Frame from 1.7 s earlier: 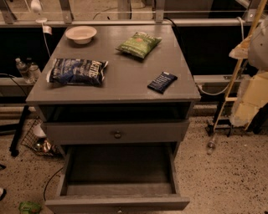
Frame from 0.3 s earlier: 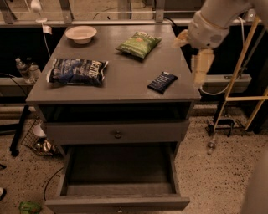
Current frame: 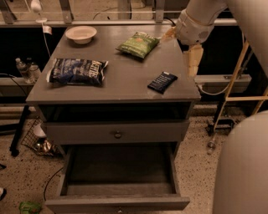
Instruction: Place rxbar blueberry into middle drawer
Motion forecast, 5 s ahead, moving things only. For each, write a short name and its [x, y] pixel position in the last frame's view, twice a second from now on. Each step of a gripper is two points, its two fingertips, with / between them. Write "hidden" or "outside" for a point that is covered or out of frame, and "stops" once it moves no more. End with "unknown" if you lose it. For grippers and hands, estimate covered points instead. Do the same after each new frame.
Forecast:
dark blue RXBAR snack bar: [162, 82] [162, 82] [162, 82] [162, 82] [162, 82] [164, 83] [167, 85] [169, 86] [171, 82] [173, 79] [171, 86]
robot gripper with yellow fingers: [160, 41]/[191, 77] [155, 45]/[189, 78] [154, 52]/[190, 82] [151, 62]/[190, 88] [149, 70]/[188, 91] [150, 76]/[184, 92] [157, 79]/[180, 89] [161, 80]/[177, 88] [165, 75]/[180, 85] [168, 70]/[181, 84] [168, 75]/[179, 93]

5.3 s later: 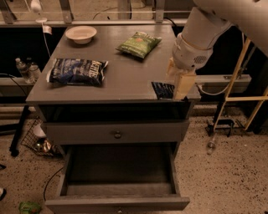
dark blue RXBAR snack bar: [170, 92] [172, 100] [169, 119] [163, 142] [154, 161] [152, 160] [153, 163] [153, 175] [151, 181] [148, 179] [146, 177]
robot gripper with yellow fingers: [168, 79]/[177, 100] [170, 88]/[178, 109] [167, 108]/[174, 127] [162, 133]/[168, 151] [153, 152]/[157, 170] [152, 151]/[156, 170] [153, 155]/[156, 173] [153, 167]/[156, 184] [151, 173]/[153, 190] [149, 172]/[150, 188] [146, 171]/[147, 186]

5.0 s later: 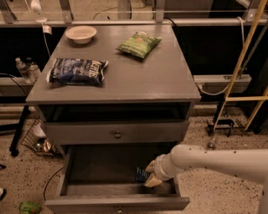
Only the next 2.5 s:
dark blue RXBAR snack bar: [146, 177] [144, 175] [143, 173] [141, 175] stops
robot gripper with yellow fingers: [146, 171]/[147, 186] [145, 168]/[144, 183] [144, 166]/[143, 181] [146, 156]/[144, 190] [149, 150]/[147, 191] [151, 148]/[149, 189]

